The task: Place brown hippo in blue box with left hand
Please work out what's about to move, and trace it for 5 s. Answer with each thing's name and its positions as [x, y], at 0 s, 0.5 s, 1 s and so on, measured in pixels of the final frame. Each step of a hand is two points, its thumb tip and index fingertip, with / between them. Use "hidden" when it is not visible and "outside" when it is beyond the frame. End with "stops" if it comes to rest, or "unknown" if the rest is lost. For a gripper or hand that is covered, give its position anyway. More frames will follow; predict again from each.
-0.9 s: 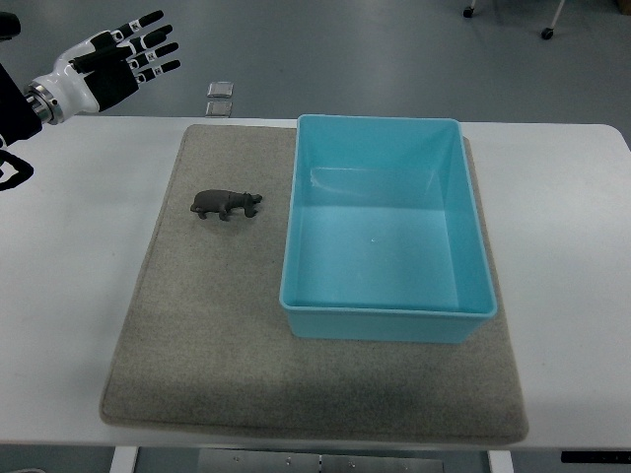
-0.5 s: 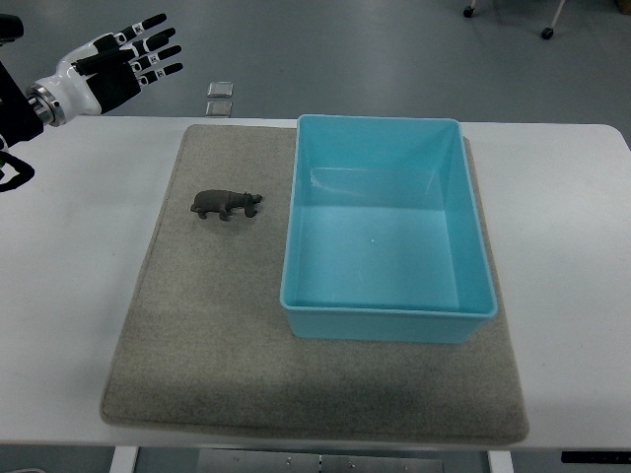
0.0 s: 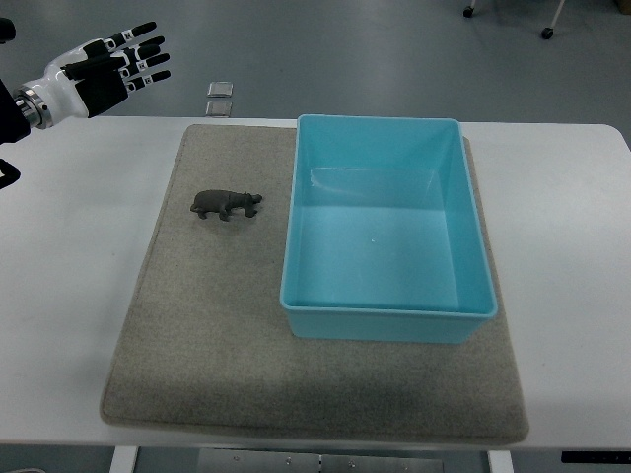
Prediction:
brown toy hippo: [226, 203] [226, 203] [226, 203] [226, 203] [226, 203] [226, 203] [226, 203] [228, 204] [230, 199] [225, 188] [215, 177]
left five-fingered robot hand: [159, 48]/[155, 25] [191, 97]/[189, 48] [232, 181]/[252, 114] [196, 204]/[233, 142] [202, 212]/[242, 149] [208, 219]/[248, 164] [213, 218]/[244, 182] [218, 216]/[240, 193] [220, 213]/[239, 192] [218, 205]/[235, 183] [209, 193]/[226, 170]

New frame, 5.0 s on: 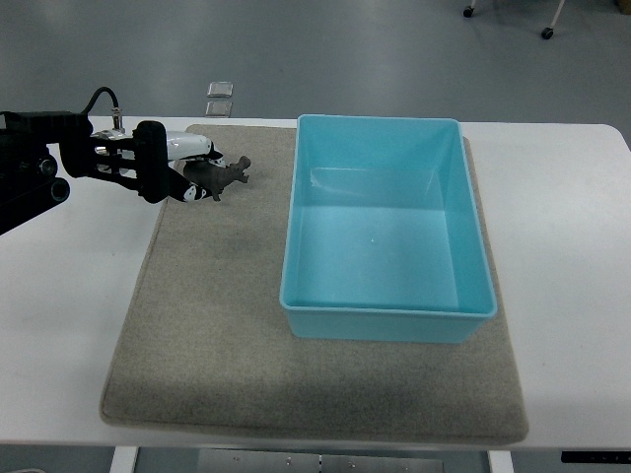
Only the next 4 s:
brown toy hippo: [215, 176] [219, 124] [285, 116] [335, 212] [338, 268] [334, 267] stops
left five-fingered robot hand: [209, 193]/[226, 169] [212, 141]/[230, 116] [270, 130]/[292, 106] [324, 168]/[368, 126] [298, 128]/[328, 66] [234, 65]/[237, 8] [167, 53]/[167, 28] [157, 54]/[160, 34] [140, 58]/[142, 38]

